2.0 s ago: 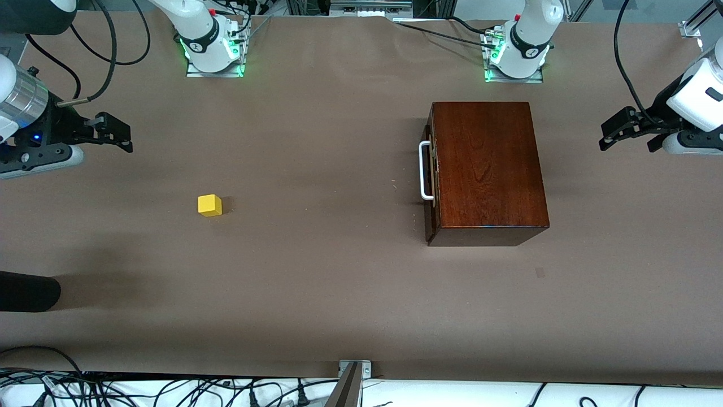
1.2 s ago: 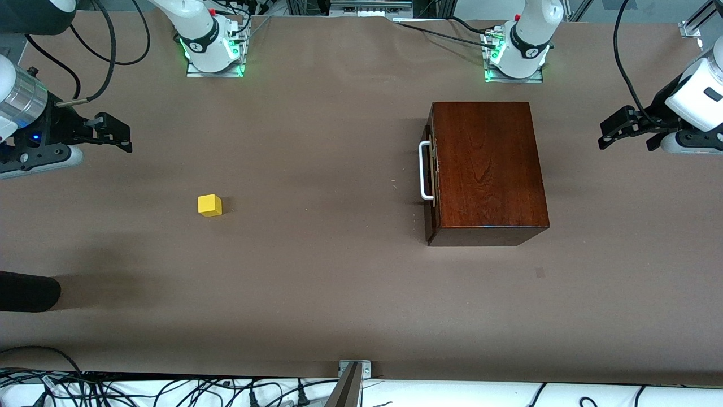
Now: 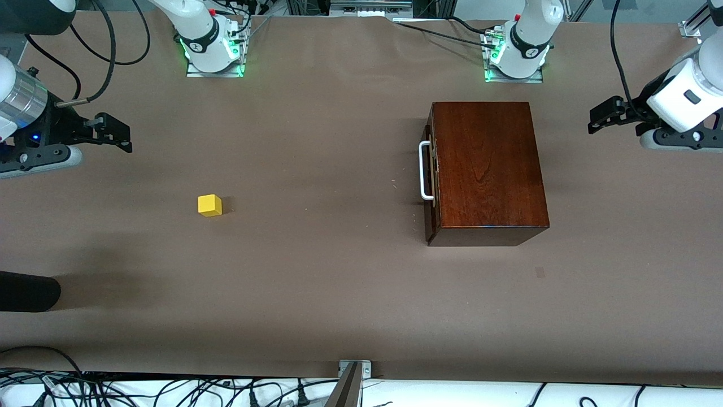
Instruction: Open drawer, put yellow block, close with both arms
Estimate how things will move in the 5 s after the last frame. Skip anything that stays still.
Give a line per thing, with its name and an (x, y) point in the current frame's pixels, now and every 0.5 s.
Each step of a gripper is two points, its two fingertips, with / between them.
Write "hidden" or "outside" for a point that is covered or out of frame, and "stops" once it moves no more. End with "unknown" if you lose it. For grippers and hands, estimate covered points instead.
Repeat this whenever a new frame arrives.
wooden drawer with white handle: (480, 173) (480, 173) (480, 173) (480, 173) (480, 173) (480, 173) (480, 173) (475, 173) (458, 173) (440, 173) (438, 173)
robot's left gripper: (592, 127)/(637, 130) (566, 127)/(611, 133) (459, 157)/(498, 164) (395, 163)/(431, 165) (397, 165)/(429, 168) (395, 167)/(427, 168) (393, 168)/(424, 169) (385, 171)/(416, 173) (353, 169)/(384, 172) (347, 169)/(379, 172) (401, 164)/(439, 169)
robot's right gripper: (82, 156)/(128, 149) (84, 152)/(130, 147) (84, 152)/(130, 147) (84, 152)/(130, 147) (84, 152)/(130, 147) (89, 160)/(133, 155) (88, 160)/(133, 155) (117, 172)/(156, 166) (151, 203)/(186, 198) (169, 208)/(201, 203) (186, 205)/(216, 200)

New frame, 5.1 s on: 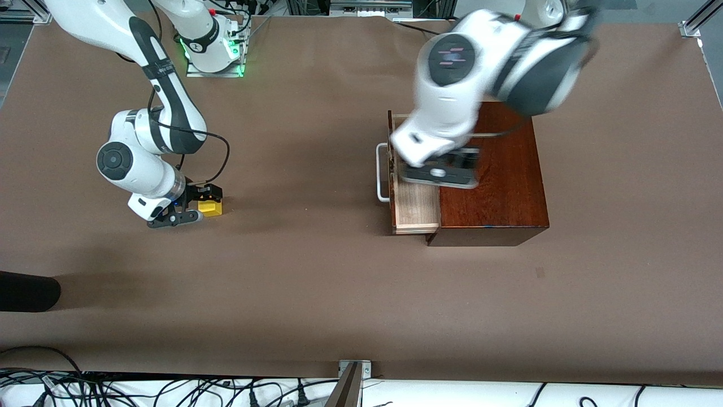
yellow block: (210, 206) (210, 206) (210, 207) (216, 208) (261, 195) (339, 158) (384, 140) (412, 132) (408, 140) (407, 146) (407, 151)
robot's left gripper: (420, 166)/(460, 170) (516, 163)/(562, 169) (597, 156)/(645, 159) (606, 153)/(651, 154) stops
robot's right gripper: (187, 205)/(217, 200) (192, 206)/(221, 201) (203, 206)/(219, 204) (202, 209)/(220, 205) (245, 197)/(264, 186) (337, 155)/(351, 138) (402, 134)/(406, 117) (408, 141)/(407, 125) (406, 152)/(404, 136) (404, 158)/(402, 142) (404, 162)/(402, 145)

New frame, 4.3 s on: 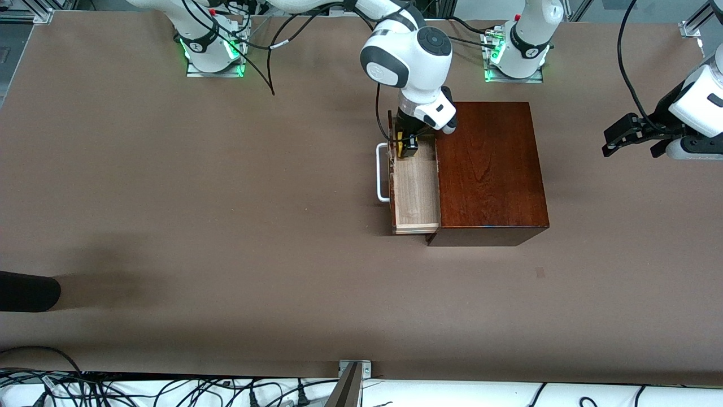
wooden drawer with white handle: (438, 173) (438, 173) (438, 173) (438, 173) (438, 173) (438, 173) (438, 173) (438, 173) (438, 173) (440, 173) (463, 173)
robot's left gripper: (606, 151)/(652, 152) (606, 151)/(652, 152) (606, 151)/(652, 152) (604, 150)/(650, 152) (587, 140)/(635, 148) (553, 114)/(595, 134) (454, 102)/(477, 134) (396, 123)/(411, 157) (364, 149)/(365, 182) (371, 153)/(367, 183) (395, 152)/(392, 182)
robot's right gripper: (404, 156)/(402, 140) (404, 159)/(402, 144) (404, 170)/(402, 144) (389, 182)/(393, 152) (296, 218)/(320, 183) (184, 208)/(223, 178) (117, 158)/(162, 139) (90, 151)/(137, 137) (82, 151)/(130, 139) (80, 151)/(128, 139) (65, 142)/(112, 132)

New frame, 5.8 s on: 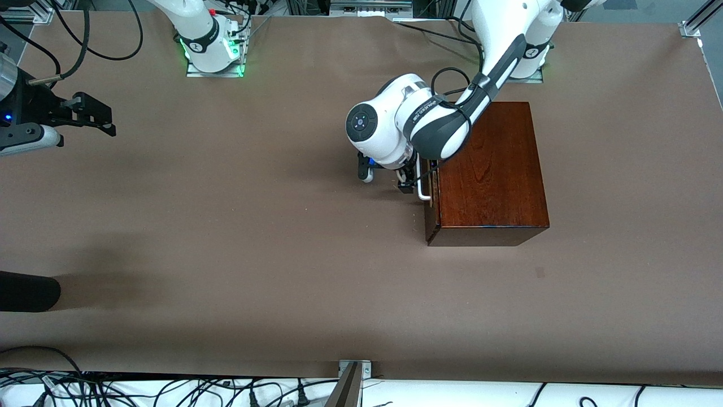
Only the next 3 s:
robot's left gripper: (417, 154)/(416, 185) (418, 155)/(418, 186) (447, 151)/(459, 187) (540, 151)/(572, 185) (599, 154)/(648, 171) (638, 142)/(687, 143) (617, 142)/(663, 143)

